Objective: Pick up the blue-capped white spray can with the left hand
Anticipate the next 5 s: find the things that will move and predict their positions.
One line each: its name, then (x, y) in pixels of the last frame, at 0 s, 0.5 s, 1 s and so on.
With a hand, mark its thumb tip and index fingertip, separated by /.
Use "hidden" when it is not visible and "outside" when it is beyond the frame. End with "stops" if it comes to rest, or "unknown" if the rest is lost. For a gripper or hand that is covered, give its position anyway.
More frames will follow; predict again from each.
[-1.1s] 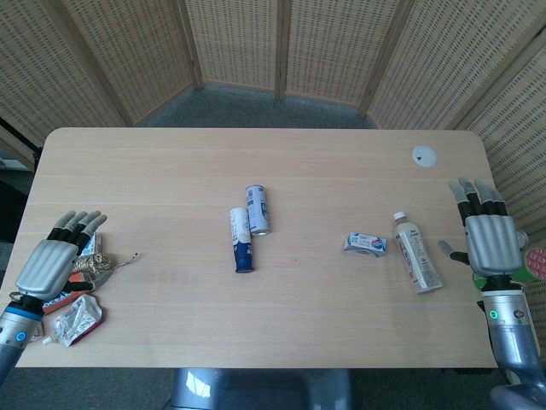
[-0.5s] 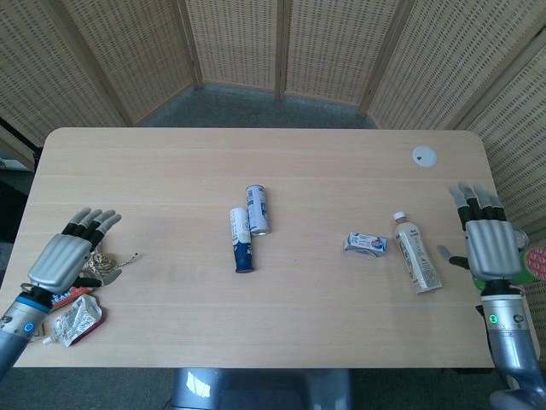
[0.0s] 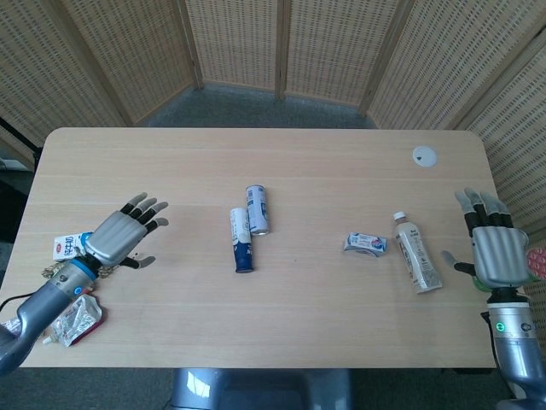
blue-capped white spray can: (241, 240) (241, 240) (241, 240) (241, 240) (241, 240) (237, 241) (227, 243) (224, 243) (232, 243) (234, 243) (219, 245)
left robot hand: (154, 258)/(167, 223) (190, 253)/(206, 222) (219, 261)/(236, 235) (228, 268)/(245, 242) (233, 269)/(250, 246) (227, 271)/(244, 248) (212, 273)/(230, 250) (210, 271)/(224, 248) (212, 270)/(236, 236) (217, 272)/(240, 241) (213, 270)/(230, 251)
right robot hand: (444, 253)/(457, 192) (455, 257)/(473, 197) (462, 259)/(482, 198) (467, 262)/(491, 201) (471, 264)/(498, 203) (470, 266)/(497, 203) (468, 267)/(496, 204) (469, 268)/(498, 205) (474, 270)/(504, 206) (479, 272)/(509, 208) (481, 274)/(511, 210)

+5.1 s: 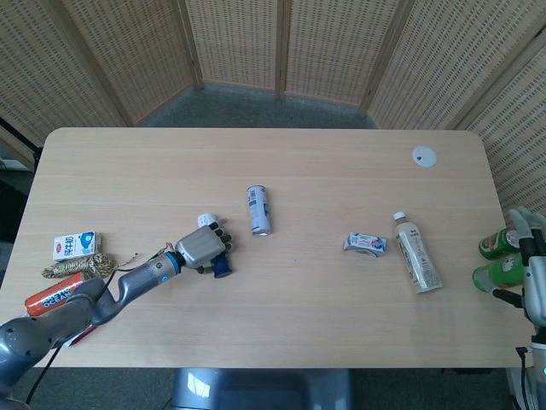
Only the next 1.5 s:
blue-capped white spray can: (215, 245) (194, 245) (177, 225) (162, 175)
left robot hand: (212, 269)/(228, 254) (206, 262)/(216, 251) (193, 233)/(190, 225) (175, 178)/(164, 170)
right robot hand: (481, 274)/(511, 210) (478, 273)/(507, 208) (463, 269)/(491, 206) (457, 271)/(483, 208)

